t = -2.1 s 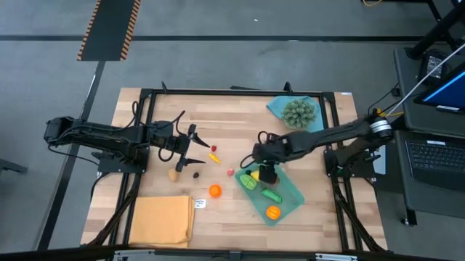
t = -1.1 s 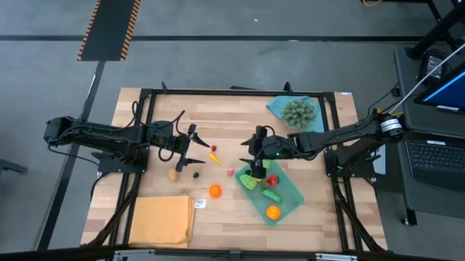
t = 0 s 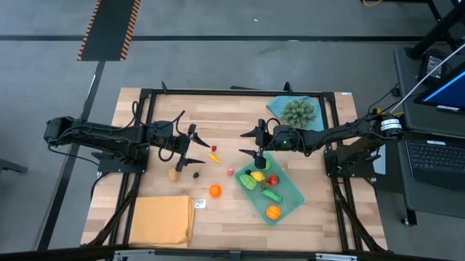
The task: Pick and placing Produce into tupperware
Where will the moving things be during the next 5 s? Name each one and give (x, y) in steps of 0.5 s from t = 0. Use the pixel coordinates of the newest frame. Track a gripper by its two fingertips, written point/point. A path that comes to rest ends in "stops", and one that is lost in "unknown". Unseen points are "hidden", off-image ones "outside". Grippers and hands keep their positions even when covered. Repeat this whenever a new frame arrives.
robot's left gripper: (210, 148)/(206, 162) (210, 147)/(206, 162) (211, 148)/(206, 162) (212, 142)/(210, 156) (217, 149)/(213, 162) (215, 155)/(211, 167) (215, 154)/(211, 166) (213, 157)/(211, 164) (212, 158)/(211, 161) (212, 159)/(212, 160) (214, 153)/(214, 153)
robot's right gripper: (240, 150)/(241, 136) (240, 149)/(241, 136) (240, 147)/(241, 134) (240, 143)/(242, 130) (240, 146)/(241, 133) (246, 152)/(243, 139) (246, 152)/(243, 139) (246, 152)/(243, 139) (246, 152)/(243, 139) (245, 151)/(243, 138) (254, 149)/(251, 136)

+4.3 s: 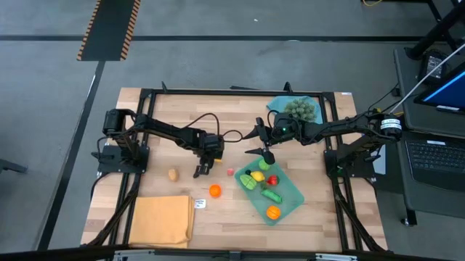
small yellow banana: (216, 158) (217, 154) (219, 150) (222, 151) (233, 153) (247, 160) (250, 165) (249, 165) (250, 167) (253, 171) (254, 173)
robot's left gripper: (212, 159)/(212, 160) (213, 156)/(213, 157) (217, 147)/(217, 147) (223, 155)/(223, 155) (233, 153)/(233, 154) (249, 162)/(249, 162) (248, 165)/(248, 165) (245, 164)/(245, 164) (245, 165)/(245, 165) (252, 173)/(252, 173) (253, 175)/(252, 177)
robot's right gripper: (246, 152)/(243, 139) (248, 150)/(246, 137) (267, 154)/(263, 140) (273, 165)/(270, 151) (272, 165)/(269, 151) (273, 166)/(271, 152) (277, 170)/(274, 156) stops

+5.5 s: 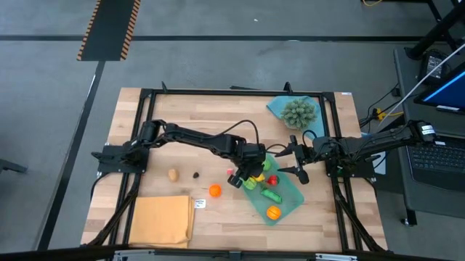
robot's left gripper: (254, 172)/(251, 176) (246, 167)/(243, 172) (237, 156)/(234, 162) (215, 147)/(214, 153) (195, 146)/(195, 151) (194, 151)/(194, 155) (192, 159)/(192, 161) (184, 166)/(184, 166) (178, 164)/(177, 165) stops
robot's right gripper: (278, 170)/(275, 157) (278, 170)/(275, 157) (278, 171)/(275, 157) (276, 170)/(274, 156) (276, 169)/(273, 155) (276, 169)/(273, 155) (276, 168)/(273, 154) (275, 166)/(273, 152) (270, 168)/(268, 154) (264, 170)/(262, 157) (264, 170)/(261, 157)

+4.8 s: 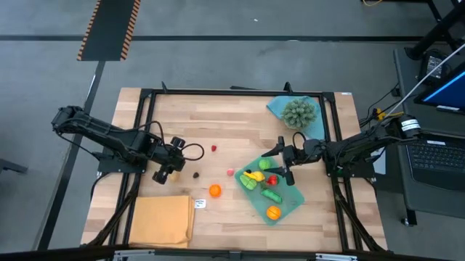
robot's left gripper: (182, 163)/(180, 167) (180, 161)/(175, 168) (182, 158)/(173, 171) (181, 161)/(169, 173) (178, 170)/(165, 179) (179, 171)/(166, 180) (179, 173)/(167, 182) (182, 173)/(170, 184) (180, 172)/(169, 183) stops

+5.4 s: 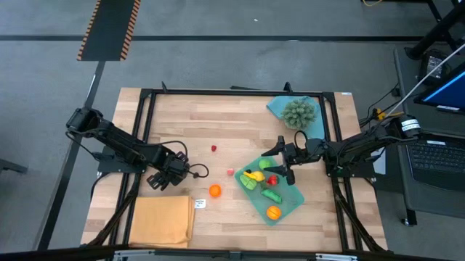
tan potato: hidden hidden hidden (195, 167) (203, 158) (207, 148) (216, 146) (232, 148) (243, 156) (247, 163) (250, 167)
robot's left gripper: (177, 171)/(168, 179) (176, 172)/(170, 178) (178, 171)/(172, 177) (194, 167)/(189, 175) (208, 155)/(205, 165) (211, 143)/(210, 153) (220, 141)/(220, 150) (237, 144)/(236, 153) (250, 152)/(248, 161) (251, 159)/(249, 169) (254, 162)/(250, 172)
robot's right gripper: (264, 169)/(261, 156) (264, 169)/(261, 156) (264, 169)/(261, 156) (264, 169)/(261, 156) (264, 170)/(261, 157) (264, 170)/(261, 156) (264, 167)/(262, 153) (277, 167)/(274, 153) (285, 167)/(281, 153) (286, 170)/(282, 157) (286, 171)/(282, 158)

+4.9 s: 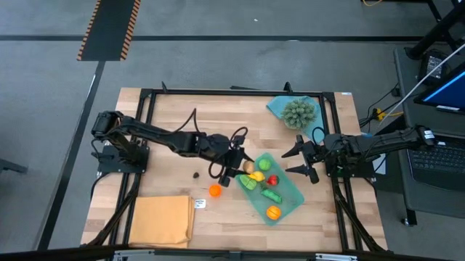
tan potato: (248, 167) (256, 170) hidden hidden hidden hidden hidden hidden hidden (259, 187) (259, 187)
robot's left gripper: (253, 163)/(250, 172) (259, 166)/(255, 175) (265, 177)/(260, 185) (264, 180)/(259, 188) (262, 185)/(257, 192) (263, 184)/(257, 192) (263, 179)/(258, 188) (263, 178)/(258, 188) (256, 176)/(250, 187) (240, 156)/(236, 170) (218, 135)/(217, 148)

